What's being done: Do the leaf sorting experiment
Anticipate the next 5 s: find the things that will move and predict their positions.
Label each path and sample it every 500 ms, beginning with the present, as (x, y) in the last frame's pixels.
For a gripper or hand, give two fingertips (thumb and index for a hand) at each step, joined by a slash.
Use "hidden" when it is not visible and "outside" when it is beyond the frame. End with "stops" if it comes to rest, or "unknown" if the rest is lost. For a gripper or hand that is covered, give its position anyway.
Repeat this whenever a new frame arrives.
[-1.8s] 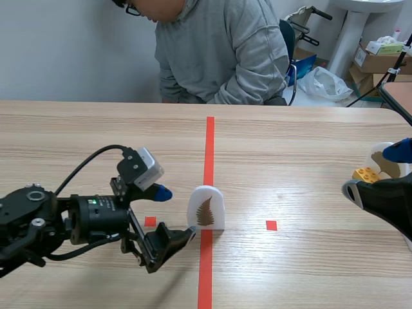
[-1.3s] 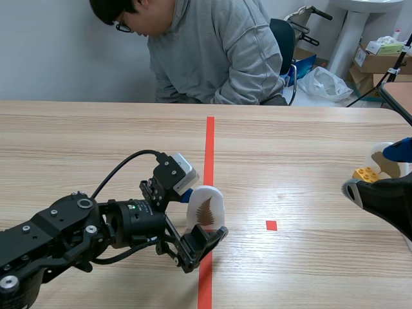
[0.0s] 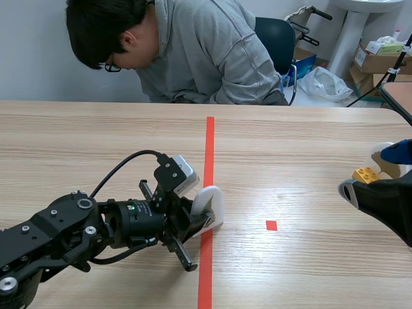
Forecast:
white fern-leaf plaque with yellow brick: (207, 211) (145, 182) (84, 154) (61, 152) (47, 155) (33, 159) stops
robot's left gripper: (210, 212)/(210, 213) (171, 157)/(172, 158) (86, 146)/(87, 146) (55, 146)/(55, 146) (38, 157)/(39, 157) (33, 157)/(43, 157) (10, 158)/(53, 156) (1, 125)/(47, 132) (70, 144)/(108, 168) (90, 172)/(127, 205) (65, 179)/(104, 204)
robot's right gripper: (345, 187)/(382, 154) (345, 187)/(382, 154) (344, 184)/(381, 152) (344, 182)/(381, 150) (340, 182)/(378, 152) (340, 182)/(377, 152) (340, 182)/(378, 152) (340, 183)/(378, 152) (342, 185)/(380, 153) (341, 183)/(379, 152) (350, 206)/(386, 180)

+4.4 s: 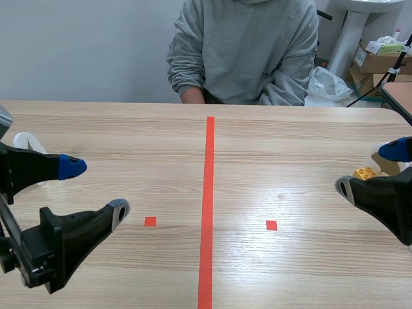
white leaf plaque with pink brick: hidden hidden hidden (202, 140) (204, 199) (204, 202) (204, 206) stops
human hand: outside outside outside (220, 144)/(189, 164) (223, 203)/(185, 216) (227, 162)/(200, 171) (230, 120)/(214, 126) outside outside outside outside
robot's left gripper: (88, 168)/(125, 199) (70, 178)/(109, 206) (58, 171)/(97, 194) stops
robot's right gripper: (341, 183)/(379, 152) (349, 199)/(385, 174) (354, 205)/(389, 178) (355, 197)/(392, 168) (355, 193)/(391, 165) stops

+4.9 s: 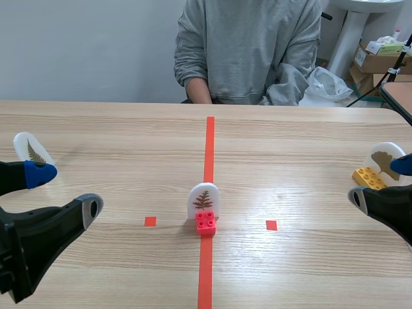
white leaf plaque with pink brick: (204, 207) (204, 207) (204, 207) (204, 207) (204, 207) (204, 207) (203, 206) (201, 205) (196, 189) (160, 169) (65, 162)
robot's left gripper: (58, 172)/(97, 195) (60, 176)/(99, 202) (92, 185)/(123, 220) (127, 199)/(154, 231) (171, 192)/(198, 221) (191, 186)/(218, 212) (201, 196)/(206, 202) (203, 199)/(204, 199) (215, 195)/(215, 195) (166, 167)/(166, 167) (68, 159)/(69, 159)

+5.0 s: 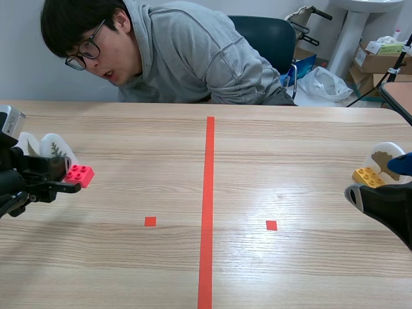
white leaf plaque with pink brick: (65, 162) (57, 183) (48, 179) stops
white fern-leaf plaque with red brick: hidden hidden hidden hidden hidden hidden (185, 91) (205, 194) (208, 203) (209, 208) (209, 208)
human hand: outside outside outside outside outside outside (194, 84)/(189, 111) (223, 191)/(186, 207) (221, 178)/(179, 190) (213, 141)/(183, 146) (202, 97)/(194, 95)
robot's left gripper: (68, 159)/(69, 159) (59, 179)/(60, 179) (49, 175)/(50, 175) (41, 177)/(50, 177) (28, 179)/(63, 176) outside/(51, 159) (44, 135)/(89, 157) (92, 161)/(129, 200) (96, 174)/(132, 216) stops

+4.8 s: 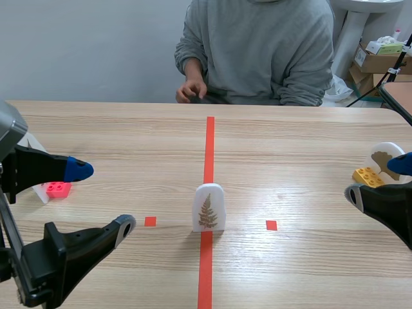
human hand: (202, 97)/(194, 95) outside outside outside outside outside outside (245, 78)/(242, 84) (258, 37)/(260, 44) (253, 53)/(252, 60) (248, 99)/(241, 105)
robot's left gripper: (95, 173)/(132, 215) (95, 173)/(132, 215) (95, 173)/(132, 215) (95, 173)/(132, 215) (95, 173)/(132, 215) (94, 175)/(130, 217) (112, 202)/(136, 244) (152, 204)/(174, 244) (175, 197)/(201, 231) (199, 202)/(221, 228) (207, 205)/(221, 220)

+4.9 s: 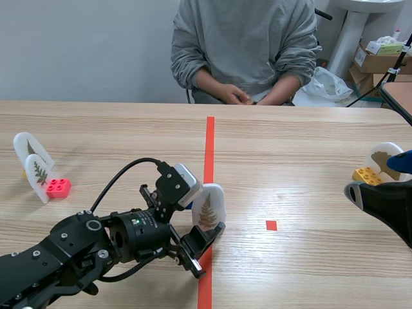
white fern-leaf plaque with red brick: (209, 208) (208, 210) (204, 202) (194, 179) (137, 160) (57, 166) (53, 190) (57, 195) stops
human hand: (249, 98)/(242, 105) (243, 101)/(235, 107) (239, 103)/(230, 108) stops
robot's left gripper: (205, 203)/(222, 222) (212, 211)/(215, 213) (213, 212)/(214, 213) (225, 190)/(226, 191) (141, 154)/(142, 155) (62, 178)/(63, 178) (57, 195)/(58, 195) (66, 194)/(67, 194) (55, 198)/(73, 199) (32, 197)/(81, 196) (28, 159)/(82, 165)

